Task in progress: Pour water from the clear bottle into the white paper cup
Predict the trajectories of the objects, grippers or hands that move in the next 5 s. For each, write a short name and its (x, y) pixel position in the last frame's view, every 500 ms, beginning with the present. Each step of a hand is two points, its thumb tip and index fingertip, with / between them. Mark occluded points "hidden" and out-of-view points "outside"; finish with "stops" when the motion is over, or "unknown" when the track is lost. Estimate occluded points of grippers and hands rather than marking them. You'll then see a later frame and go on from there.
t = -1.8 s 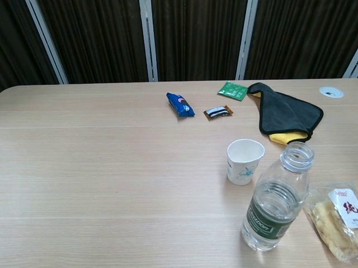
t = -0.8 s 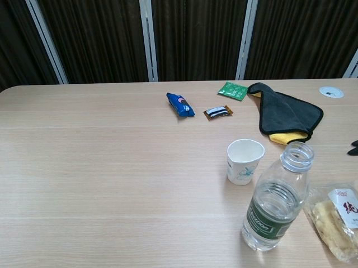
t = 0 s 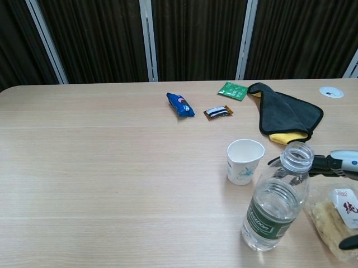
clear water bottle with green label: (275, 201) (275, 201) (275, 201) (280, 203) (311, 156) (338, 119) (339, 113) (321, 118) (313, 117) (309, 114) (309, 110)
robot hand: (339, 246)/(268, 164) (302, 249)/(242, 170) (280, 245)/(229, 167) (272, 238)/(245, 202) (295, 192)/(274, 167) (325, 149)/(312, 127) (331, 138)/(320, 107) (317, 139)/(303, 106) (310, 136)/(295, 105) (308, 132)/(293, 102) (309, 129)/(293, 98)

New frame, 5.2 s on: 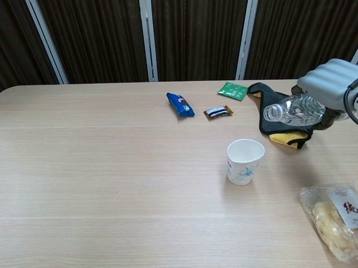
clear water bottle with green label: (309, 109) (309, 105) (310, 105) (311, 107) (312, 104) (313, 106) (296, 162) (265, 188) (257, 201) (267, 203) (274, 199)
robot hand: (309, 128)/(293, 97) (313, 123)/(293, 94) (314, 123)/(293, 94) (311, 125)/(293, 94) (304, 126)/(292, 95) (297, 139)/(287, 116) (285, 203)/(265, 178) (257, 228)/(239, 200) (250, 239)/(227, 206) (265, 241)/(224, 188) (289, 232)/(238, 161)

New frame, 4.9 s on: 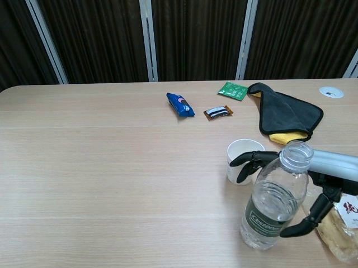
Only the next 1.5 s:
robot hand: (280, 234)/(230, 165) (326, 223)/(269, 149) outside outside

